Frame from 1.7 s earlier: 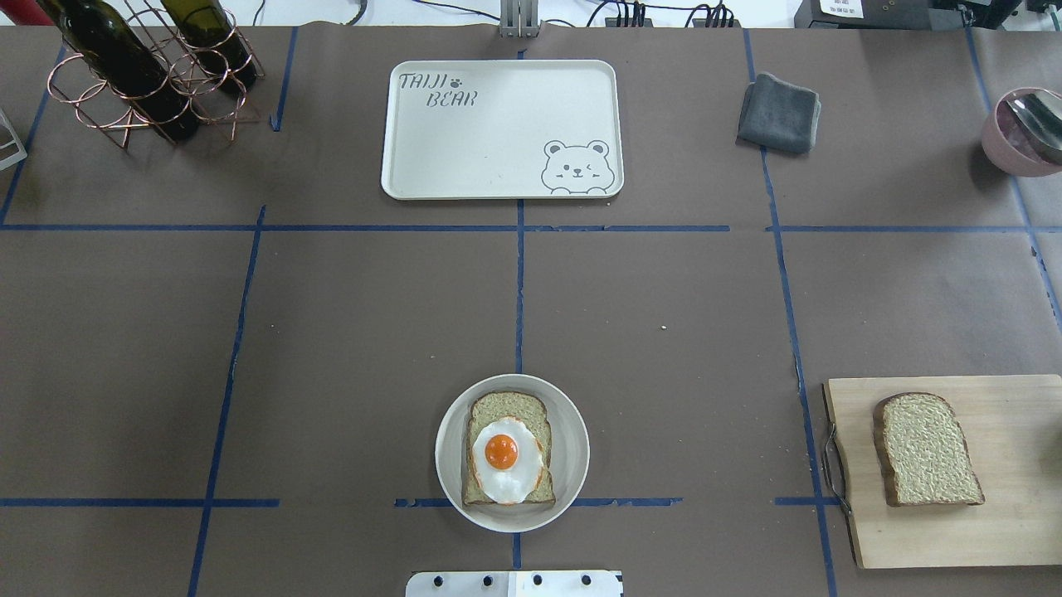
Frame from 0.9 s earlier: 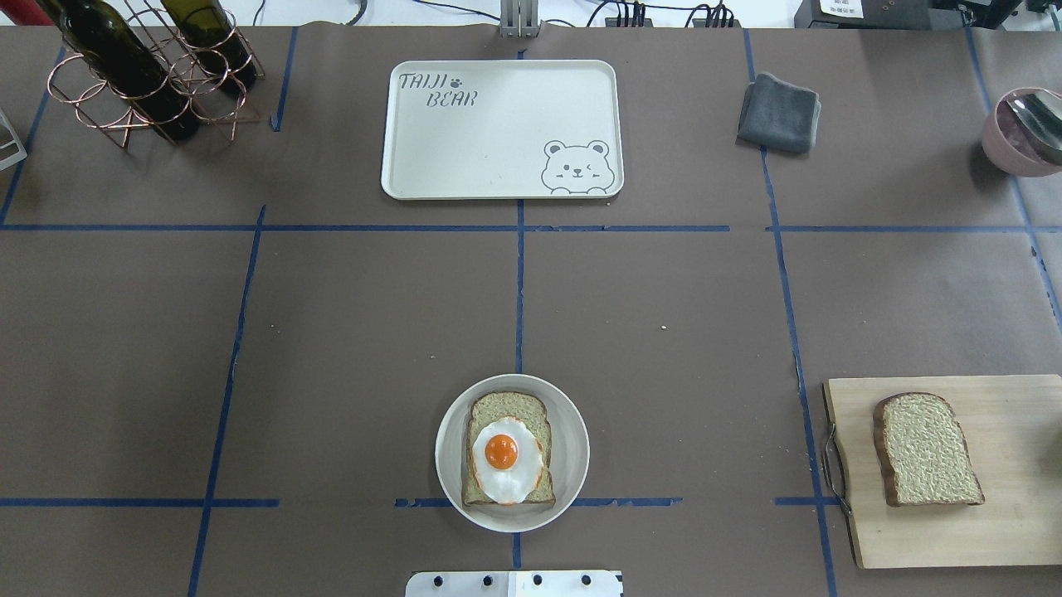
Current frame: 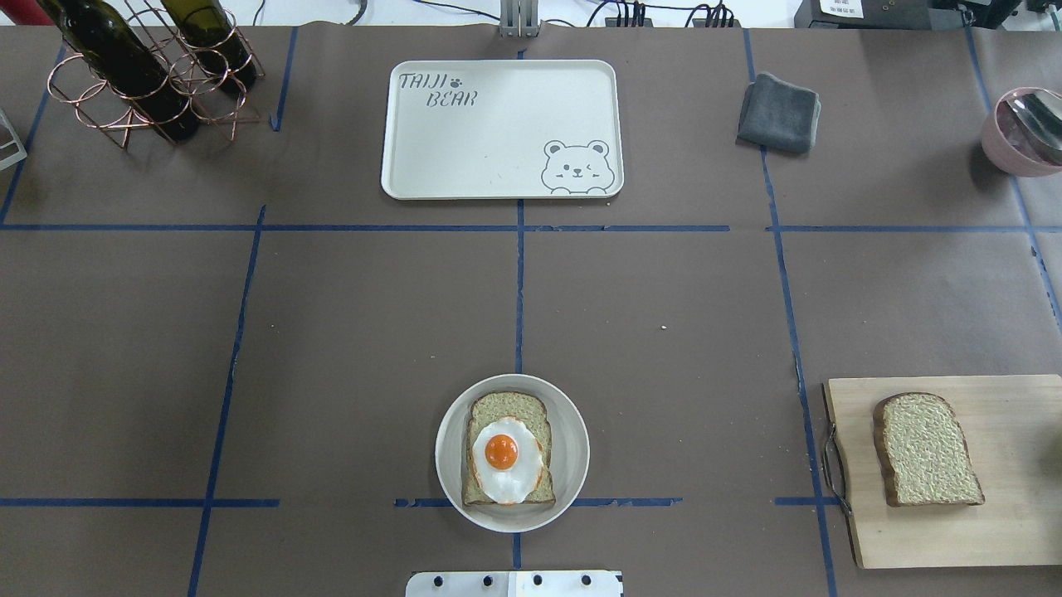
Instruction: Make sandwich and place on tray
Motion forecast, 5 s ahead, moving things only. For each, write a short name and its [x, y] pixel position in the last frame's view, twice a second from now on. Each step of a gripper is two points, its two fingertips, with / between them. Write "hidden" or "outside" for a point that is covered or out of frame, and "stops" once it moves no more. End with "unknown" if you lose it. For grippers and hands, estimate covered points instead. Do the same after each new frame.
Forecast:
plain bread slice: [926, 449] [926, 449] [926, 449] [926, 449] [926, 449] [928, 449] [926, 448] [913, 443] [814, 404] [637, 401] [536, 426]
robot's right gripper: outside [981, 357]/[1031, 355] [931, 415]/[982, 417] [927, 435]/[973, 439] [936, 442]/[978, 446] [949, 446]/[966, 448] [958, 450]/[961, 451] [957, 445]/[960, 446] [859, 394]/[861, 394] [658, 396]/[660, 396] [570, 426]/[572, 426]

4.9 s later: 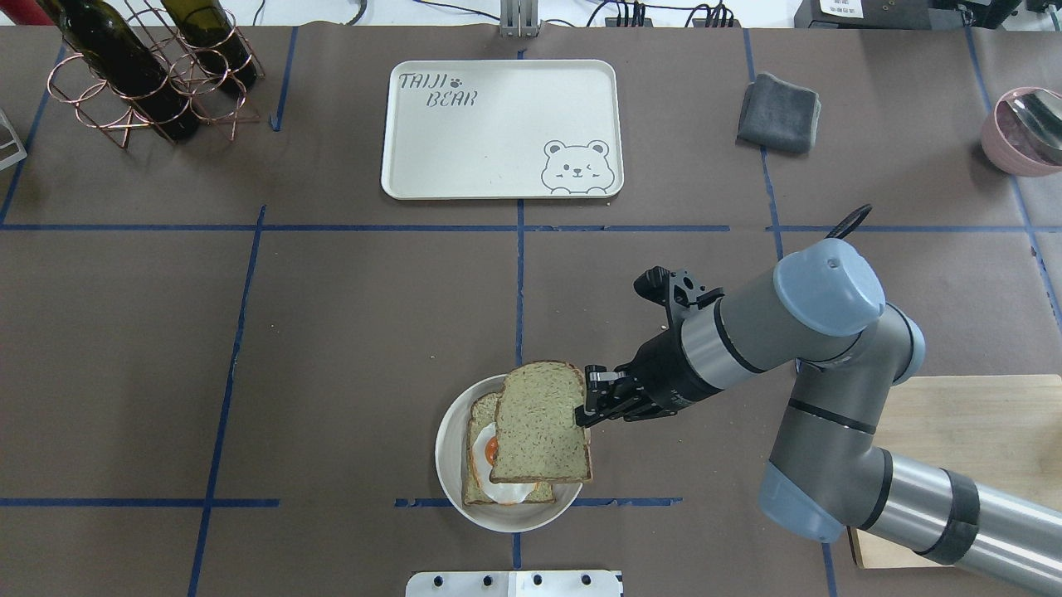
plain bread slice: [541, 423] [525, 434] [513, 443] stops
robot's left gripper: outside outside outside outside outside outside [89, 258]/[139, 260] [289, 372]/[341, 357] [401, 438]/[447, 421] [422, 448]/[457, 437] [429, 463]/[457, 454]
robot's right gripper: [581, 418]/[583, 419] [558, 438]/[560, 438] [550, 437]/[552, 438] [549, 440]/[551, 441] [540, 436]/[561, 440] [534, 427]/[576, 436] [574, 393]/[619, 405] [683, 349]/[735, 370] [725, 324]/[776, 346] stops

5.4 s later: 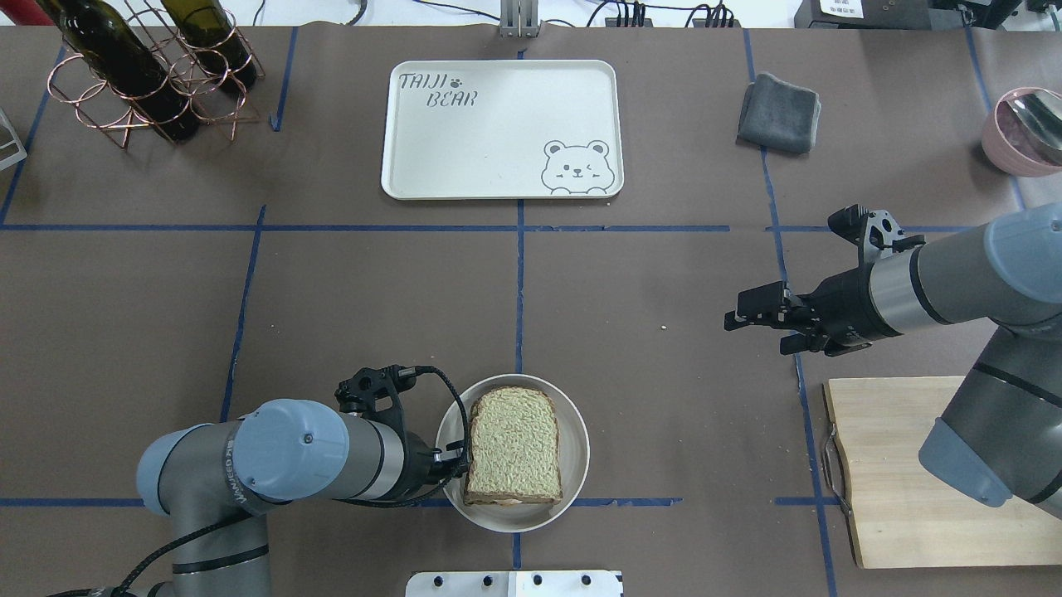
plain bread slice: [513, 444] [515, 443] [521, 443] [546, 434] [543, 335] [531, 235] [519, 148] [521, 129] [516, 125] stops
round white plate: [511, 453] [515, 453] [519, 453] [540, 444] [534, 348] [525, 250] [514, 164] [516, 144] [513, 140] stops
bread slice with egg: [508, 449] [512, 449] [516, 449] [538, 442] [534, 353] [526, 255] [516, 168] [518, 147] [513, 143] stops
fried egg: hidden hidden hidden [541, 449] [536, 357] [528, 253] [519, 166] [521, 146] [516, 142] stops
robot's left gripper: [438, 474]/[460, 468] [447, 475]/[461, 471] [454, 473]/[458, 472] [474, 469]/[477, 468] [478, 393]/[480, 391] [482, 298]/[484, 295] [483, 213]/[484, 211] [489, 190]/[490, 187] [486, 192]/[487, 189] [485, 192]/[488, 186] [482, 170]/[487, 161]
robot's right gripper: [727, 324]/[778, 346] [727, 324]/[778, 346] [727, 324]/[778, 346] [728, 323]/[779, 345] [742, 327]/[793, 349] [753, 321]/[804, 345] stops

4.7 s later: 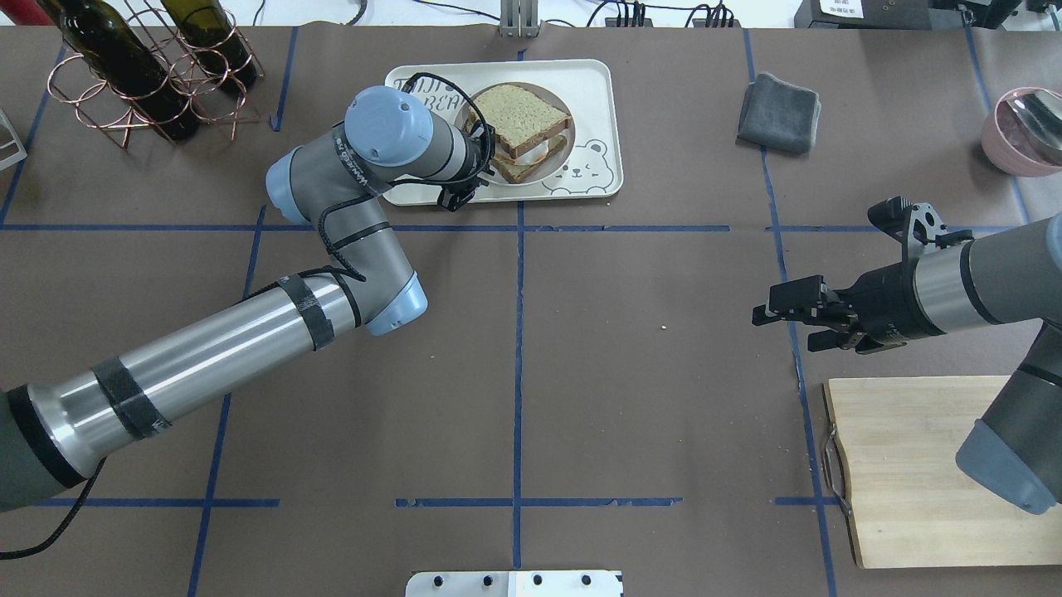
robot's left gripper: [484, 183]/[488, 174] [470, 170]/[476, 161] [387, 213]/[397, 205] [189, 233]/[231, 224] outside outside outside outside outside outside outside
robot's right gripper: [755, 319]/[805, 342] [755, 318]/[805, 342] [807, 291]/[857, 318] [925, 257]/[982, 271] outside outside outside outside outside outside outside

